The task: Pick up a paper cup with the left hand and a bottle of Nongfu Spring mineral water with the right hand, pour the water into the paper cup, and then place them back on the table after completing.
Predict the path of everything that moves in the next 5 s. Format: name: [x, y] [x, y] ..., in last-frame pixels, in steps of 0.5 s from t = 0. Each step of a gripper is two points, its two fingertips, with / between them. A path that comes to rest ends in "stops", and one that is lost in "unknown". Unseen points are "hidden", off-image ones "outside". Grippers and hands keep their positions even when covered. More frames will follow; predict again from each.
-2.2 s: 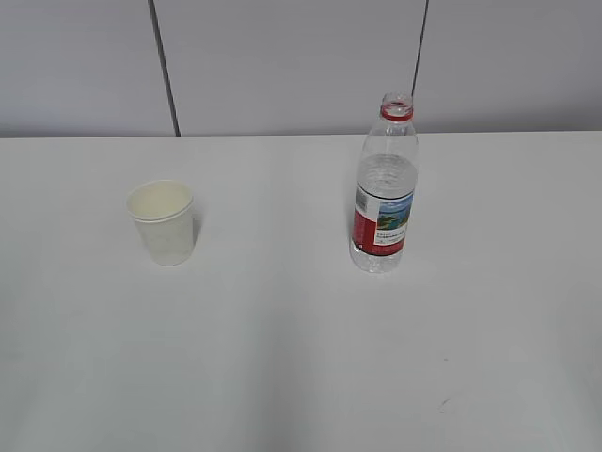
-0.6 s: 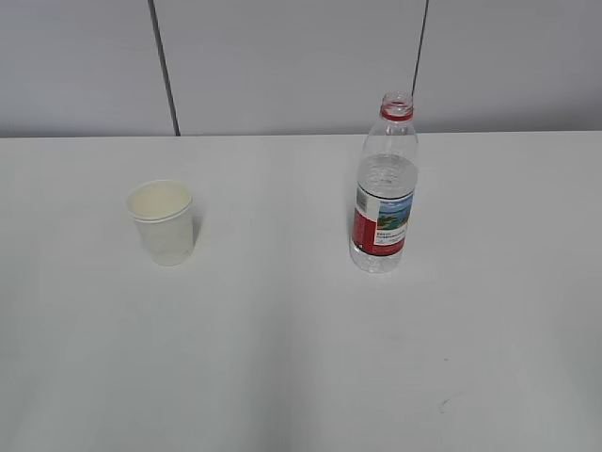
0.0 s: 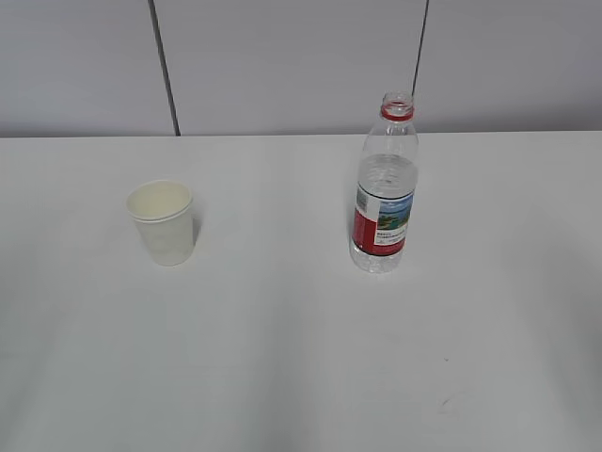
robot's left gripper: outside outside outside outside/[4, 184] [41, 209]/[62, 213] [76, 243]/[94, 247] [80, 245]/[98, 250] [87, 246]/[126, 258] [113, 230]/[150, 242] [155, 219]/[191, 228] [159, 222]/[193, 229]
robot's right gripper: outside outside outside [594, 145]/outside [592, 192]/outside [556, 204]/outside [519, 208]/[565, 195] [507, 199]/[551, 186] [506, 193]/[551, 180] stops

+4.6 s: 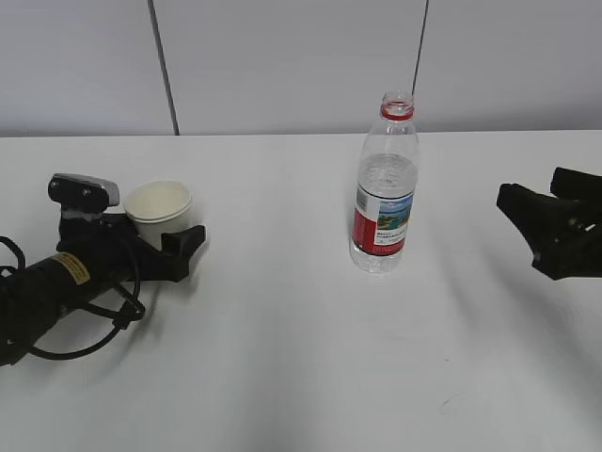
clear water bottle with red label: [385, 188] [385, 188] [385, 188] [385, 188] [385, 188] [385, 188] [385, 188] [375, 187] [369, 181] stops
robot's left gripper: [161, 222]/[196, 232] [160, 222]/[192, 228] [164, 226]/[191, 232] [166, 226]/[192, 232] [168, 227]/[193, 233] [168, 227]/[193, 233] [168, 227]/[193, 233] [168, 227]/[193, 233] [169, 227]/[193, 233] [169, 227]/[194, 233] [178, 230]/[200, 238]
robot's right gripper: [506, 193]/[551, 180] [502, 198]/[546, 185] [482, 213]/[523, 202] [464, 242]/[501, 234] [454, 238]/[502, 226] [419, 209]/[461, 196] [395, 208]/[431, 196] [360, 191]/[396, 176] [342, 186]/[376, 171] [346, 180]/[374, 170] [348, 179]/[373, 170]

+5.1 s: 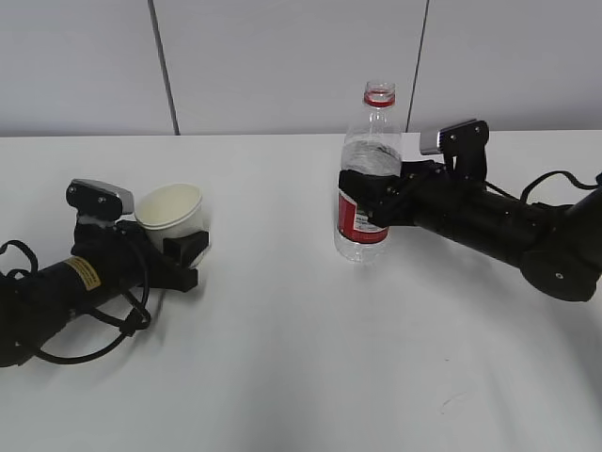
white paper cup: [175, 227] [207, 245] [239, 258] [251, 252] [263, 247] [274, 246] [284, 245] [284, 244] stops
clear water bottle with red label: [369, 177] [377, 177] [378, 177] [381, 176] [381, 176] [376, 177] [371, 177] [374, 167] [376, 161] [380, 153] [381, 148]
robot's left gripper: [181, 232]/[203, 240] [210, 248]/[229, 260] [254, 261]/[272, 276] [263, 253]/[281, 267] [279, 244]/[297, 259] [299, 246]/[316, 263] [293, 248]/[311, 263] [292, 247]/[310, 262] [294, 241]/[312, 257] stops
robot's right gripper: [347, 180]/[372, 170] [354, 186]/[380, 170] [353, 195]/[376, 172] [359, 191]/[379, 163] [365, 187]/[381, 156] [356, 189]/[367, 155] [355, 195]/[363, 159] [360, 181]/[367, 143] [368, 176]/[372, 138] [371, 166]/[374, 127] [373, 162]/[373, 123]

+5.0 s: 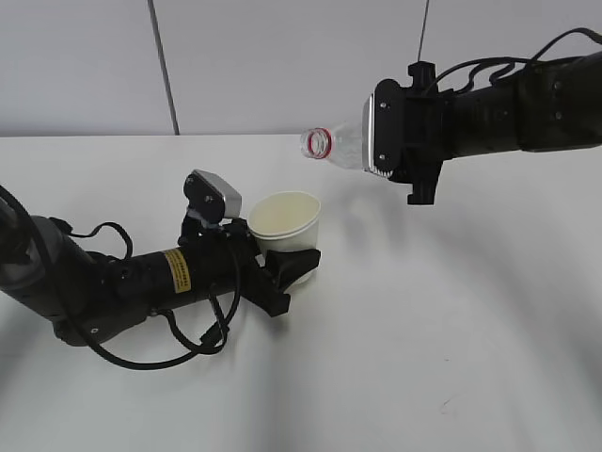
clear water bottle with red label: [381, 148] [373, 145] [366, 144] [367, 140] [369, 139] stops
robot's right gripper: [373, 161]/[373, 121] [372, 156]/[371, 116] [359, 160]/[354, 120] [362, 156]/[355, 117] [364, 156]/[356, 118] [368, 156]/[359, 118] stops

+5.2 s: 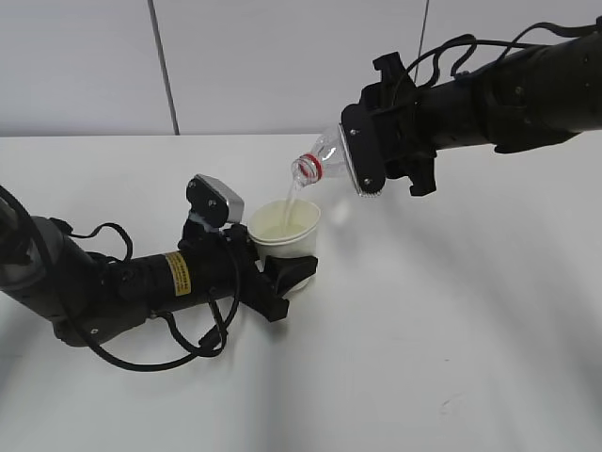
white paper cup: [285, 247] [285, 247] [282, 242] [278, 236] [276, 233] [268, 230] [266, 229] [264, 228] [258, 226] [250, 222] [236, 216]
clear water bottle with red label: [373, 138] [373, 138] [370, 139] [367, 137] [365, 137] [365, 136] [373, 131] [382, 127] [386, 122] [386, 124] [387, 136]
robot's left gripper: [292, 248]/[310, 264] [292, 248]/[310, 264] [289, 244]/[307, 259] [285, 239]/[304, 252] [283, 237]/[303, 249] [275, 233]/[294, 245] [270, 231]/[289, 242] [270, 231]/[289, 242] [265, 230]/[284, 241] [259, 227]/[278, 238] [245, 222]/[264, 232]
robot's right gripper: [372, 154]/[360, 116] [372, 153]/[362, 115] [368, 154]/[361, 115] [361, 155]/[365, 116] [350, 154]/[366, 121] [346, 152]/[369, 124] [361, 147]/[387, 127] [377, 132]/[401, 116] [366, 131]/[388, 114] [365, 140]/[386, 124] [369, 146]/[388, 132]

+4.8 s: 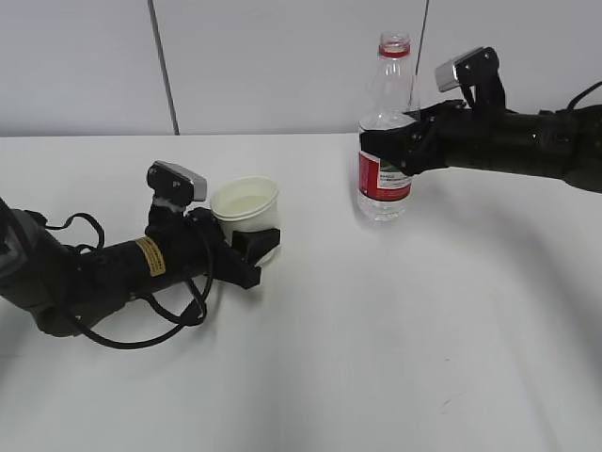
white paper cup: [247, 220] [217, 209] [188, 197] [186, 193] [185, 194] [184, 196] stops
clear water bottle with red label: [388, 131] [384, 140] [383, 134] [382, 134] [382, 134] [382, 134] [382, 134] [382, 134] [383, 134] [382, 150] [381, 159]
robot's left gripper: [254, 225]/[273, 236] [223, 214]/[243, 223] [194, 203]/[214, 211] [191, 198]/[212, 206] [189, 204]/[210, 211] [189, 204]/[210, 211] [187, 204]/[211, 211] [184, 198]/[213, 208] stops
robot's right gripper: [370, 140]/[390, 126] [367, 149]/[385, 134] [364, 144]/[382, 129] [363, 143]/[381, 128] [363, 143]/[381, 127] [363, 143]/[381, 127] [363, 143]/[380, 127] [363, 143]/[380, 127] [363, 144]/[381, 128] [364, 156]/[382, 140] [362, 168]/[379, 154]

